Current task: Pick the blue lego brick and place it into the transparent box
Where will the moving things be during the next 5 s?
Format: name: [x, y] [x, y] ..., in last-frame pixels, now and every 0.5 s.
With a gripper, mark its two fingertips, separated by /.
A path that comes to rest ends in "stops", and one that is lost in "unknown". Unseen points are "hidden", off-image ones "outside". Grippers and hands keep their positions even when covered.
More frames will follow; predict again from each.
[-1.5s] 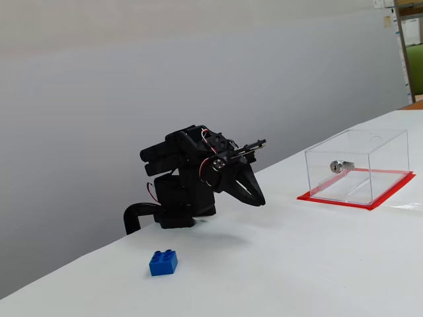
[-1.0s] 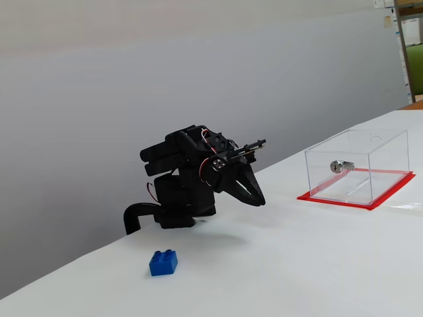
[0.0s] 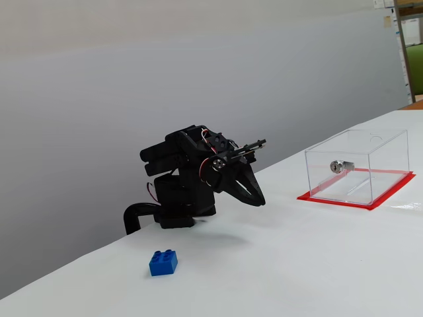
black robot gripper: [260, 205]/[264, 203] [260, 205]/[264, 203] [260, 205]/[264, 203] [260, 205]/[264, 203] [260, 205]/[264, 203] [260, 205]/[264, 203] [260, 205]/[264, 203] [266, 201]/[270, 199] [265, 176]/[269, 174] [247, 152]/[252, 151] [199, 175]/[204, 174]

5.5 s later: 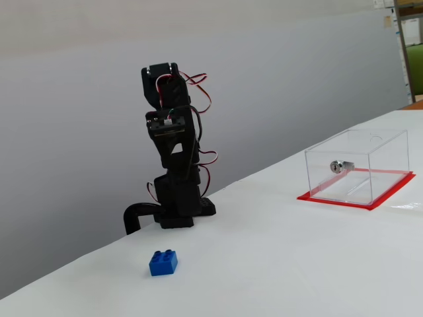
black robot gripper: [180, 179]/[186, 178] [165, 205]/[171, 205] [144, 211]/[160, 213] [110, 222]/[158, 224] [115, 241]/[163, 237] [126, 252]/[173, 246] [130, 257]/[177, 250] [132, 261]/[178, 253] [134, 264]/[179, 256] [136, 268]/[180, 260] [142, 268]/[182, 261]

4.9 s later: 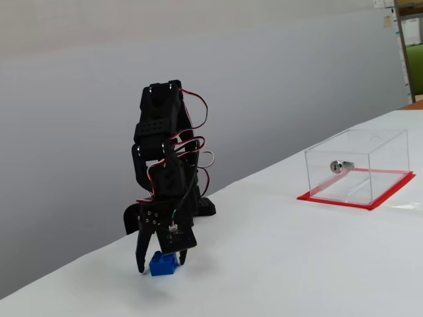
blue lego brick: [163, 263] [165, 244] [166, 224] [165, 187] [194, 130] [269, 91] [315, 87] [337, 100] [348, 106] [354, 123] [370, 184]
black robot gripper: [141, 272]/[182, 264] [144, 253]/[182, 247] [148, 234]/[183, 230] [148, 195]/[182, 194] [178, 133]/[209, 136] [265, 94]/[278, 94] [317, 90]/[322, 87] [341, 104]/[346, 100] [352, 112]/[358, 108] [353, 114]/[360, 110] [348, 114]/[364, 108]

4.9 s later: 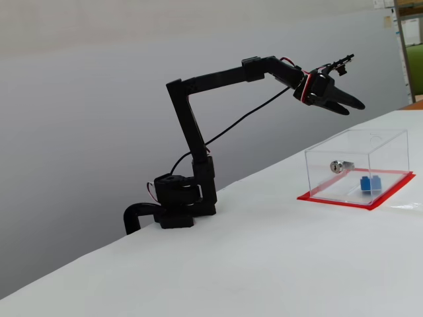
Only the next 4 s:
black robot gripper: [348, 114]/[364, 108] [348, 114]/[364, 108] [345, 101]/[350, 99] [328, 74]/[331, 72] [289, 78]/[292, 77] [270, 129]/[274, 128] [265, 164]/[270, 162] [265, 181]/[269, 179] [264, 199]/[269, 196]

